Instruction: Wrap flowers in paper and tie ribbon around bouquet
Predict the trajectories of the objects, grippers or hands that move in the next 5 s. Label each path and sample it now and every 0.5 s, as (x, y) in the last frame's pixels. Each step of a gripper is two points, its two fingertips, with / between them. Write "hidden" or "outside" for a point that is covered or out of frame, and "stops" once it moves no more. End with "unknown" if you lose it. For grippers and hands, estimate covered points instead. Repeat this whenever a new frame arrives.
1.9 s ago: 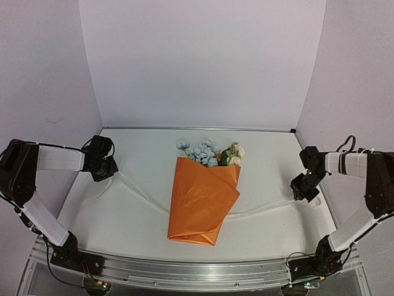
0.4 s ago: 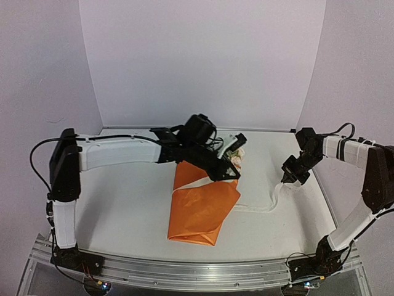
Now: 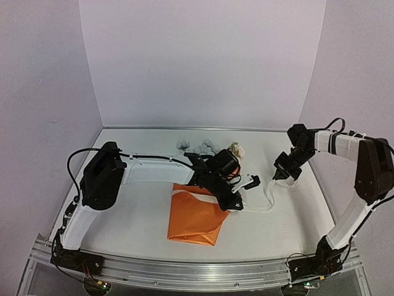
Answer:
left gripper: (239, 210)/(243, 208) (231, 199)/(234, 198) (222, 188)/(226, 187) (216, 183)/(220, 183) (218, 190)/(222, 189) (220, 191)/(224, 191) (224, 198)/(228, 198) (223, 199)/(227, 198) (226, 195)/(232, 193) (231, 192)/(242, 186) (231, 188)/(246, 180)
right gripper: (273, 179)/(275, 180) (271, 180)/(274, 181) (270, 181)/(272, 182) (270, 181)/(272, 182) (270, 181)/(272, 182) (270, 179)/(272, 181) (270, 179)/(272, 181) (270, 179)/(272, 180) (266, 174)/(268, 175) (259, 165)/(261, 166) (250, 159)/(252, 161)

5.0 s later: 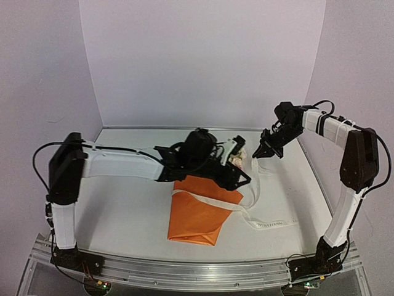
white printed ribbon: (240, 206) (229, 208) (231, 214) (231, 214) (230, 213) (230, 211) (230, 211) (228, 209) (227, 212) stops
left gripper: (236, 189)/(251, 180) (169, 182)/(179, 176) (169, 190)/(180, 185) (166, 191)/(176, 187) (168, 192)/(178, 188) (174, 193)/(185, 189) (176, 198)/(187, 195) (179, 194)/(185, 191) (181, 187)/(186, 185) (181, 186)/(186, 184) (181, 190)/(186, 188)
right gripper: (252, 156)/(255, 158) (212, 195)/(217, 197) (214, 195)/(230, 197) (205, 203)/(219, 204) (203, 201)/(213, 202) (206, 191)/(210, 192) (205, 192)/(208, 193) (196, 184)/(199, 186) (192, 195)/(195, 197) (193, 199)/(198, 201) (198, 197)/(207, 199)

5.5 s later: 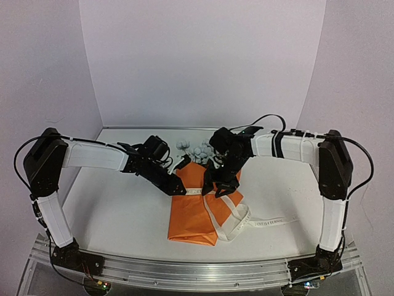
white printed ribbon: (227, 213) (226, 213) (225, 212) (224, 211) (223, 206) (220, 203) (217, 200) (212, 197) (207, 193) stops
left gripper: (181, 195)/(186, 193) (188, 191)/(193, 191) (195, 188)/(200, 188) (200, 181)/(204, 181) (192, 161)/(196, 161) (181, 152)/(185, 151) (163, 155)/(167, 154) (138, 167)/(142, 165) (114, 179)/(118, 176) (125, 180)/(132, 174) (141, 181)/(152, 170)
right gripper: (203, 194)/(216, 197) (225, 194)/(233, 201) (246, 193)/(251, 206) (259, 199)/(263, 212) (249, 218)/(261, 222) (246, 226)/(259, 229) (249, 223)/(259, 226) (257, 211)/(264, 214) (265, 200)/(268, 202) (260, 201)/(266, 203) (252, 205)/(263, 207)

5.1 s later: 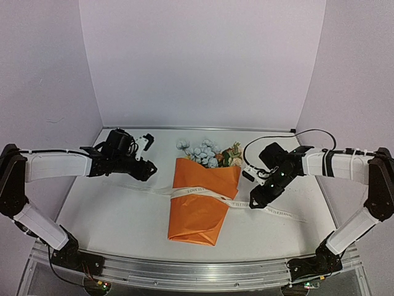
left gripper: (145, 181)/(157, 169) (147, 192)/(163, 185) (150, 195)/(167, 189) (152, 197)/(170, 192) (152, 197)/(170, 192) (152, 197)/(170, 192) (152, 197)/(170, 192) (157, 196)/(167, 191) (153, 193)/(157, 189) (124, 191)/(127, 188) (115, 194)/(118, 191)
right gripper: (251, 206)/(262, 208) (248, 207)/(261, 210) (247, 210)/(261, 212) (245, 212)/(260, 215) (234, 214)/(249, 218) (232, 208)/(247, 213) (232, 210)/(247, 214) (235, 202)/(247, 209) (244, 196)/(252, 205) (270, 199)/(272, 203) (279, 200)/(281, 203)

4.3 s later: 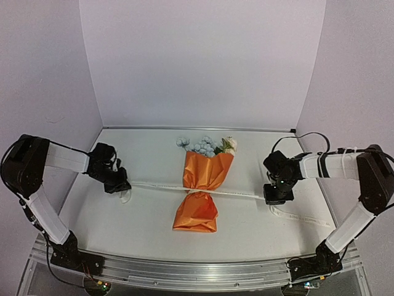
flower bouquet in orange paper: (203, 183) (200, 184) (197, 186) (193, 189) (190, 189) (186, 189) (184, 189) (192, 190) stops
white printed ribbon: (215, 194) (213, 196) (212, 199) (211, 202) (210, 203) (208, 203) (207, 203) (210, 202) stops
left gripper: (127, 189)/(131, 187) (118, 193)/(121, 190) (112, 194)/(115, 192) (107, 195)/(110, 193) (122, 195)/(127, 191) (141, 194)/(149, 188) (165, 202)/(175, 197) (184, 210)/(195, 203) (156, 195)/(162, 187) (144, 195)/(149, 189) (139, 200)/(145, 196)
right gripper: (265, 199)/(268, 203) (276, 199)/(278, 203) (282, 202)/(284, 205) (287, 205)/(289, 208) (277, 202)/(281, 206) (265, 198)/(270, 203) (245, 196)/(253, 202) (228, 198)/(239, 206) (233, 207)/(246, 215) (235, 209)/(249, 217) (236, 209)/(250, 218)

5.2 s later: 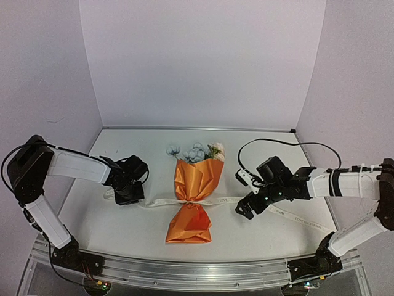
white printed ribbon: (213, 202) (223, 201) (225, 200) (225, 200) (225, 200) (226, 200) (226, 200) (227, 202) stops
left gripper: (137, 202)/(143, 199) (169, 184)/(171, 181) (179, 181)/(182, 178) (183, 176)/(185, 173) (186, 171)/(188, 168) (187, 168)/(190, 165) (180, 175)/(183, 172) (172, 183)/(175, 180) (182, 202)/(187, 199) (190, 206)/(195, 204) (196, 206)/(200, 204)
right gripper: (236, 210)/(250, 218) (227, 205)/(242, 214) (191, 187)/(204, 199) (187, 184)/(199, 198) (183, 181)/(195, 197) (182, 178)/(195, 194) (191, 185)/(197, 193) (201, 208)/(206, 213) (215, 214)/(221, 221) (223, 213)/(233, 225) (243, 205)/(254, 220)

